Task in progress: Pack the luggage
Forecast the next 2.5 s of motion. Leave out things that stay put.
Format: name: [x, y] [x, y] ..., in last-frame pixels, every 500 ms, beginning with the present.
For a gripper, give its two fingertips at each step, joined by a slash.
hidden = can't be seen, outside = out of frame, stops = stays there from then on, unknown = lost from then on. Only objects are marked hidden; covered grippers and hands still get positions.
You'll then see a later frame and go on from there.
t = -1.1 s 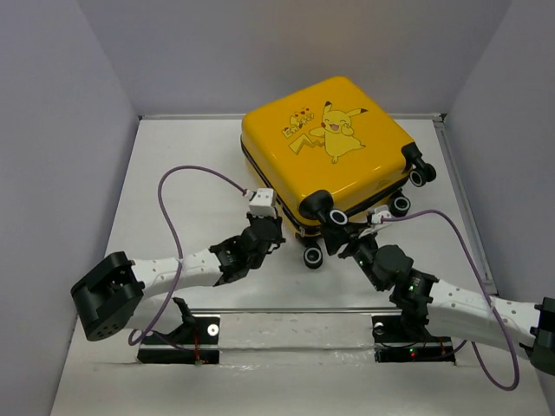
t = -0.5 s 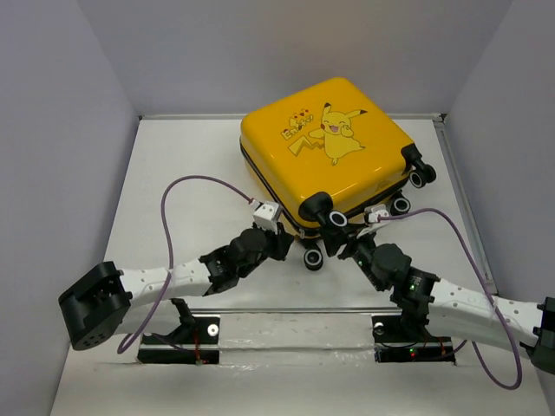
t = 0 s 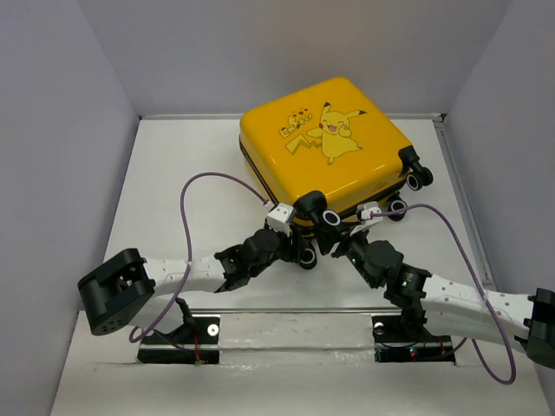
yellow Pikachu suitcase: [328, 162] [328, 162] [327, 164] [326, 170] [319, 182] [310, 188]
robot's left gripper: [293, 234]/[308, 241] [287, 230]/[299, 234] [293, 231]/[293, 231] [265, 222]/[265, 222] [226, 205]/[244, 201] [192, 188]/[216, 179]
robot's right gripper: [312, 227]/[327, 222] [311, 227]/[326, 222] [309, 228]/[324, 223] [303, 244]/[318, 237] [289, 260]/[304, 250] [248, 269]/[276, 249]

